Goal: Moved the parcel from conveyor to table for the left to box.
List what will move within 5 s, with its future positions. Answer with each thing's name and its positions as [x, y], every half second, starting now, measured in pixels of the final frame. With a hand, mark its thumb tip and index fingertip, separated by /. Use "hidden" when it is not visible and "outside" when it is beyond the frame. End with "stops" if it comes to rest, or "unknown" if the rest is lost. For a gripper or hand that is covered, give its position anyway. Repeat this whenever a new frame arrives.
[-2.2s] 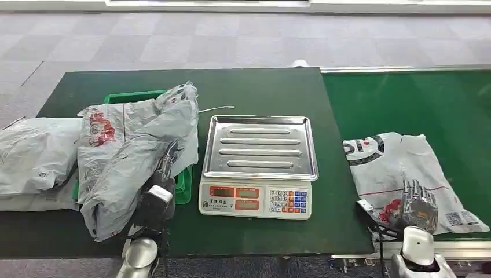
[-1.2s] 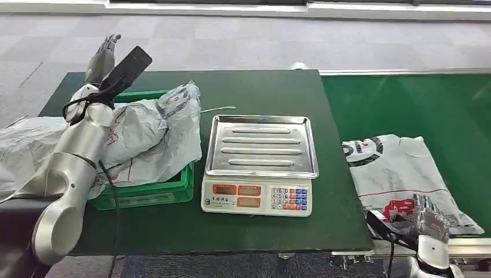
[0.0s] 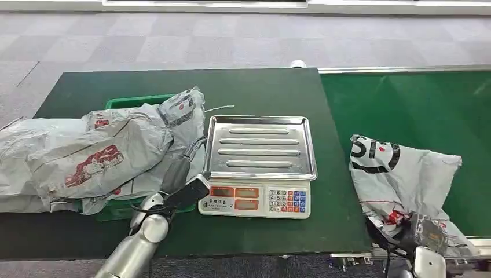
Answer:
white mailer parcel with black SF logo: [405, 194] [405, 182] [388, 197] [389, 204] [394, 207] [400, 211] [400, 198] [402, 176] [402, 155] [388, 141] [331, 141]
left robot hand: [193, 166]/[206, 138] [207, 186]/[209, 145] [208, 185]/[206, 137] [206, 182]/[193, 126] [203, 179]/[179, 114] [200, 176]/[165, 102] [193, 174]/[162, 103] [179, 174]/[154, 107] [176, 177]/[155, 111] [178, 180]/[158, 114] [180, 180]/[161, 114]
right robot hand: [399, 223]/[408, 214] [387, 197]/[399, 185] [400, 214]/[405, 202] [408, 224]/[414, 210] [416, 232]/[423, 214] [423, 240]/[432, 219] [424, 217]/[433, 199] [420, 191]/[430, 173] [421, 169]/[434, 153] [417, 151]/[434, 137] [375, 147]/[390, 131]

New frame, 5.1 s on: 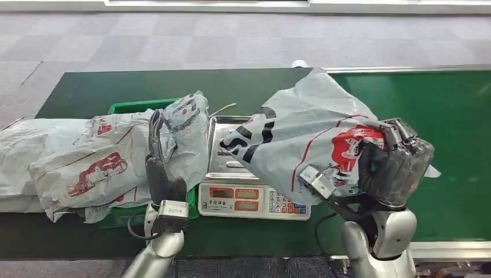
white mailer parcel with black SF logo: [319, 141] [291, 161] [289, 174] [282, 144] [280, 138] [273, 139] [265, 139] [260, 140] [261, 139] [264, 139] [266, 141]
left robot hand: [180, 180]/[161, 114] [191, 187]/[174, 121] [193, 188]/[177, 123] [194, 187]/[183, 124] [189, 187]/[176, 127] [184, 189]/[172, 129] [179, 190]/[167, 131] [184, 188]/[176, 132] [235, 168]/[241, 130] [267, 156]/[283, 131] [270, 157]/[283, 139]
right robot hand: [367, 146]/[381, 130] [342, 164]/[353, 150] [336, 174]/[347, 158] [313, 137]/[319, 127] [298, 137]/[303, 127] [299, 155]/[304, 137] [300, 173]/[306, 146] [318, 194]/[327, 163] [406, 225]/[429, 213] [462, 243]/[490, 244] [458, 236]/[489, 239]

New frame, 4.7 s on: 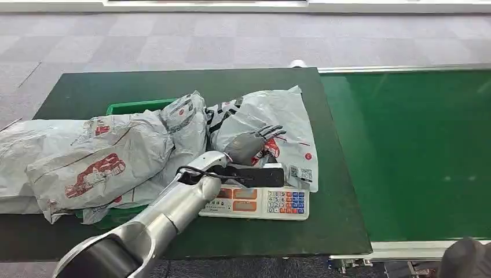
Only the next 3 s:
white mailer parcel with black SF logo: [265, 138] [267, 142] [254, 129] [236, 112] [218, 96] [183, 97] [141, 105]
left robot hand: [270, 157]/[286, 132] [270, 158]/[280, 144] [259, 143]/[267, 130] [246, 124]/[252, 110] [232, 105]/[236, 91] [200, 106]/[203, 91] [159, 111]/[159, 95]
right robot hand: [466, 241]/[490, 246] [452, 233]/[488, 234] [442, 228]/[488, 224] [434, 224]/[488, 214] [426, 220]/[488, 205] [421, 219]/[488, 203] [419, 221]/[489, 205]

